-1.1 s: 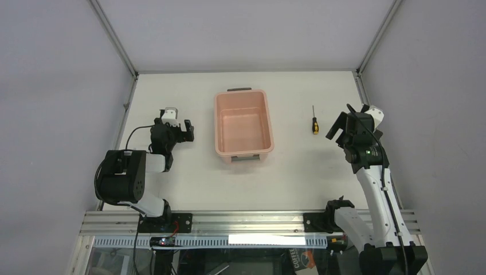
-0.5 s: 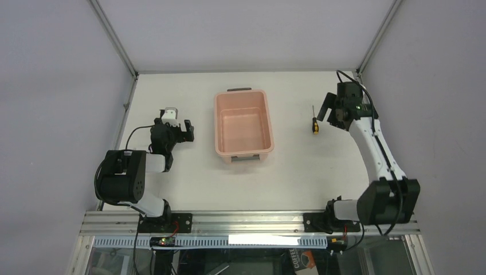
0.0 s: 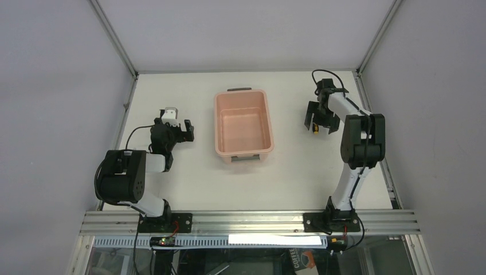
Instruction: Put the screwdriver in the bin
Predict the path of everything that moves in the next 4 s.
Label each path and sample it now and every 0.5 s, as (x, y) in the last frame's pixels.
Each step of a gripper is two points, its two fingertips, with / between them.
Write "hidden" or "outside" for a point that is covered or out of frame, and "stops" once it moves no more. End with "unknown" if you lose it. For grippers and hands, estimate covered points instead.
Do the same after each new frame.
black and yellow screwdriver: (314, 122) (317, 120) (295, 106) (270, 96) (249, 108) (248, 125) (248, 132) stops
right gripper: (307, 128)/(330, 133) (314, 127)/(320, 128) (292, 115)/(297, 116) (268, 107)/(273, 108) (247, 120)/(253, 120) (245, 135)/(252, 135) (257, 132)/(275, 134) (288, 119)/(311, 124) (318, 106)/(347, 113)

